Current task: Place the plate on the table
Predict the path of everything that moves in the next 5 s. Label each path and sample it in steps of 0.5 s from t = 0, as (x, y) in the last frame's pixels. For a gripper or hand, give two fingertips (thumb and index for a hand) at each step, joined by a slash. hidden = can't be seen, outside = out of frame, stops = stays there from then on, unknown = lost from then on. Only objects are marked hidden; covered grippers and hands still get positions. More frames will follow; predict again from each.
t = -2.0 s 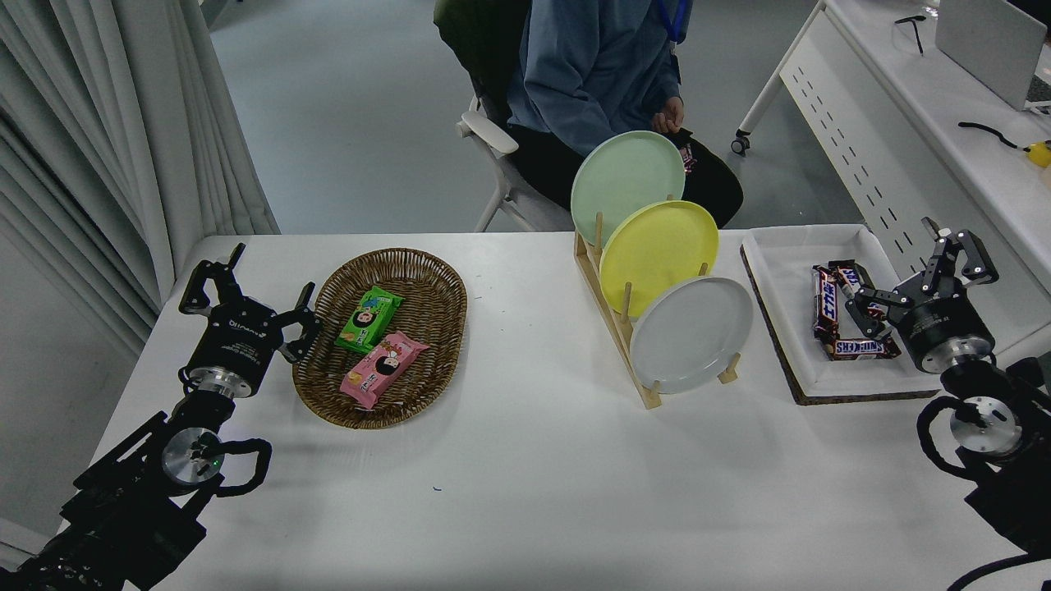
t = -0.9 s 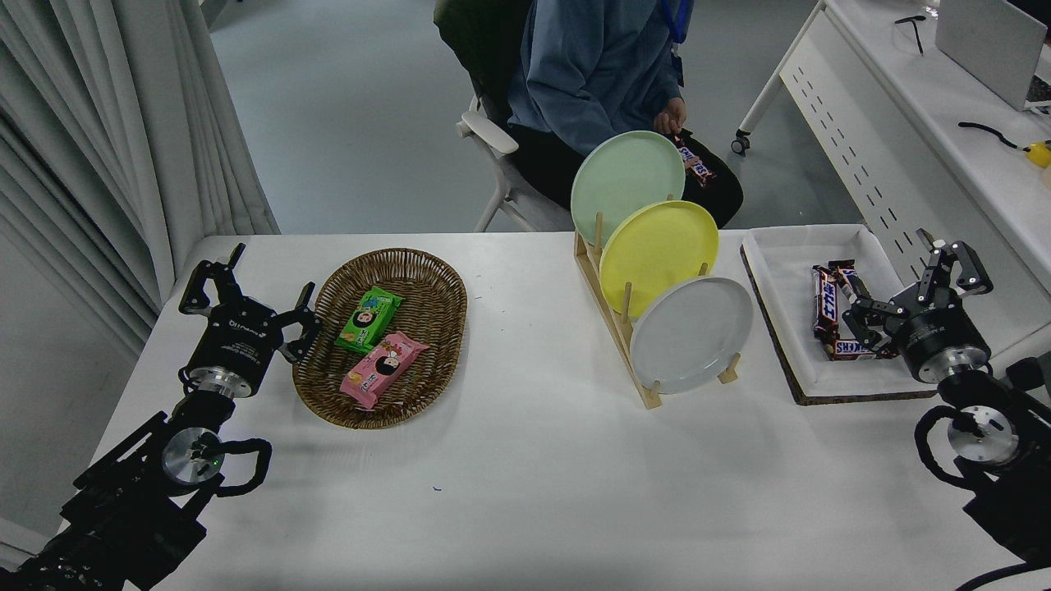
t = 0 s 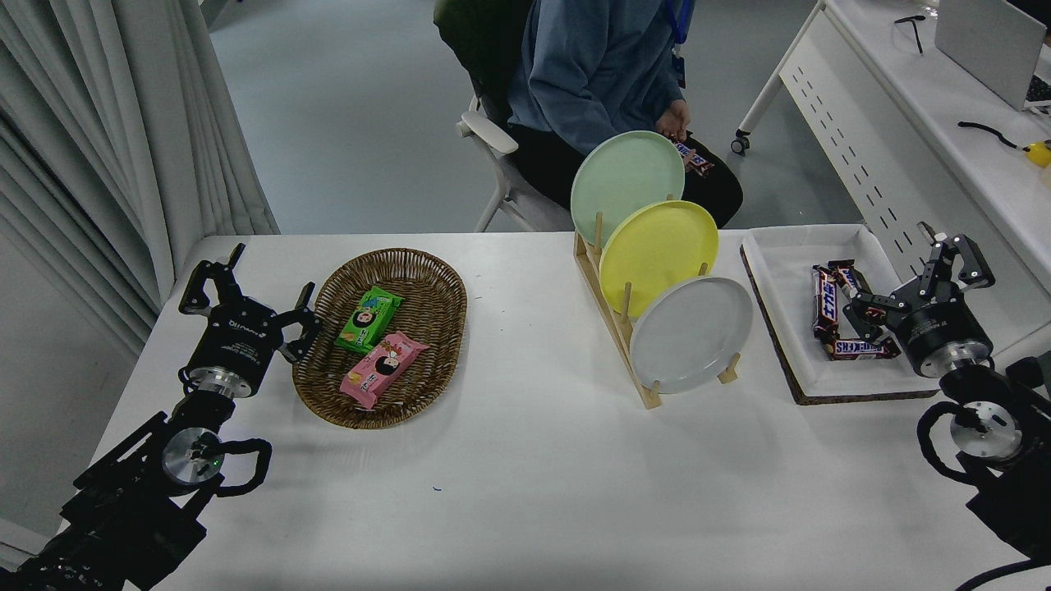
left hand: outside outside outside outside (602, 133)/(596, 144) (594, 126)/(589, 141) (612, 115)/(614, 134) (621, 113)/(624, 130) outside outside outside
right hand: (668, 125)/(680, 138) (668, 125)/(678, 138) (667, 123)/(677, 135) (640, 109)/(649, 120) (611, 91)/(619, 101) (603, 79)/(610, 91) (614, 86)/(622, 97) (634, 104)/(643, 115) (662, 126)/(673, 138) (668, 135)/(677, 146) (657, 125)/(665, 136)
robot's right gripper: (931, 225)/(865, 267) (952, 201)/(890, 251) (902, 200)/(869, 264) (871, 233)/(851, 301) (857, 219)/(843, 289) (790, 221)/(773, 290) (727, 247)/(725, 316) (727, 227)/(729, 296) (723, 230)/(722, 290) (713, 240)/(711, 286) (708, 234)/(702, 278)

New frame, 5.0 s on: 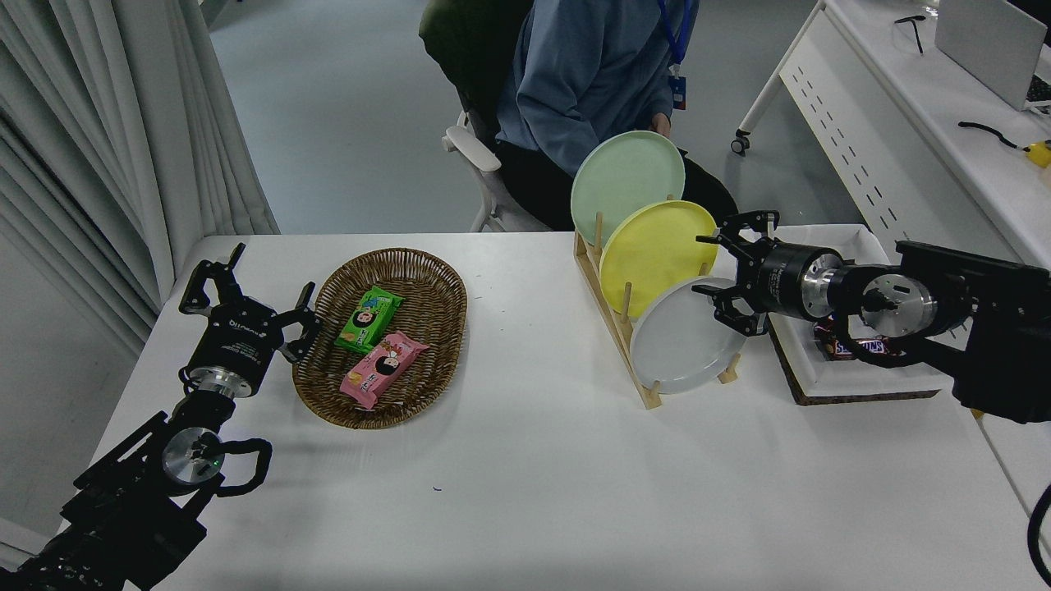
grey plate: (691, 333) (691, 333) (691, 333) (691, 333) (691, 333) (691, 333) (691, 333) (691, 333) (691, 333) (698, 333) (706, 295)
robot's right gripper: (708, 235)/(702, 278) (709, 248)/(704, 285) (712, 247)/(708, 279) (713, 247)/(711, 274) (713, 255)/(713, 274) (713, 260)/(712, 277) (715, 257)/(715, 274) (714, 262)/(714, 274) (716, 263)/(716, 272) (717, 269)/(717, 269) (727, 220)/(727, 220)

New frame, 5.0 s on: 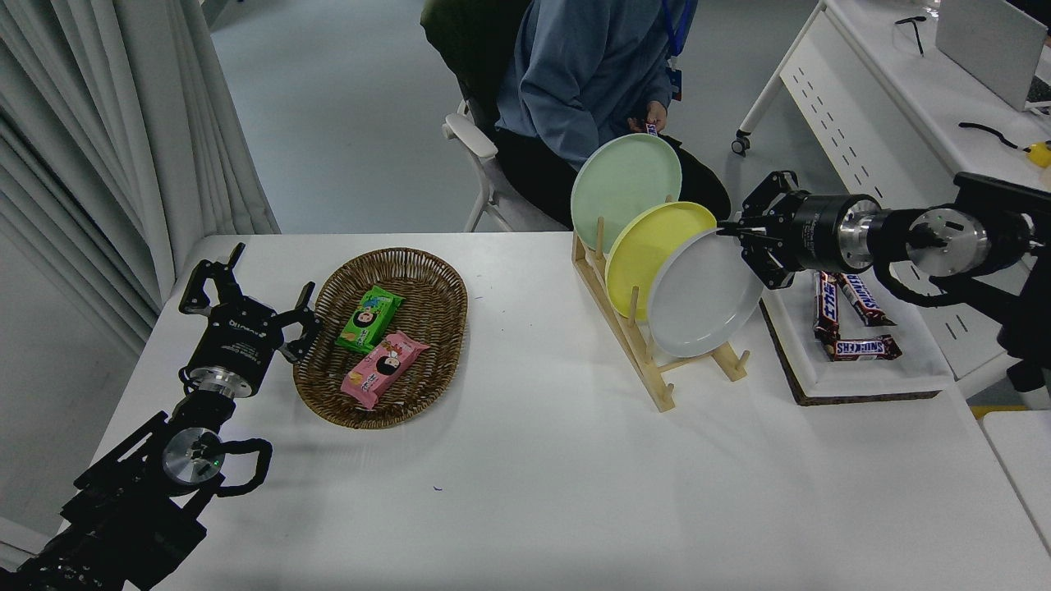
grey plate: (706, 294) (699, 210) (670, 189) (616, 257) (556, 382) (532, 463) (531, 495) (533, 499) (533, 497) (534, 505) (535, 517)
robot's right gripper: (728, 218)/(728, 218) (736, 129)/(736, 129) (731, 100)/(731, 100) (664, 201)/(664, 201) (611, 330)/(611, 330) (589, 429)/(589, 429) (597, 463)/(597, 463) (595, 469)/(595, 469) (596, 467)/(596, 467) (610, 462)/(585, 477) (611, 438)/(569, 467)

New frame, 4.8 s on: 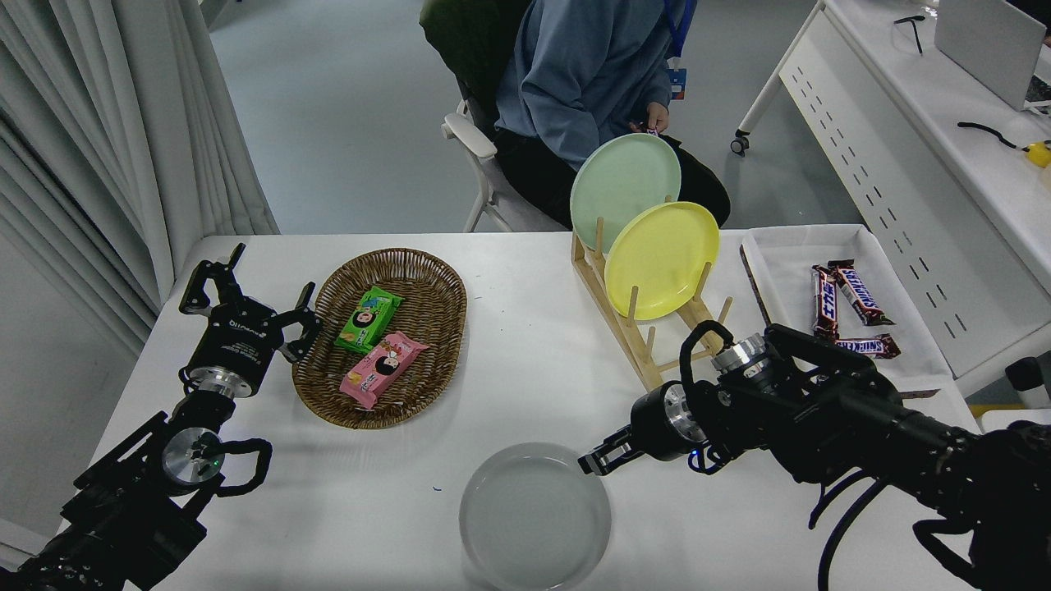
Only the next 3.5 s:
robot's right gripper: (619, 452)/(575, 480) (580, 378)/(541, 416) (571, 264)/(555, 332) (651, 137)/(630, 208) (804, 77)/(747, 138) (892, 156)/(822, 195) (909, 189)/(839, 223) (863, 202)/(802, 243)

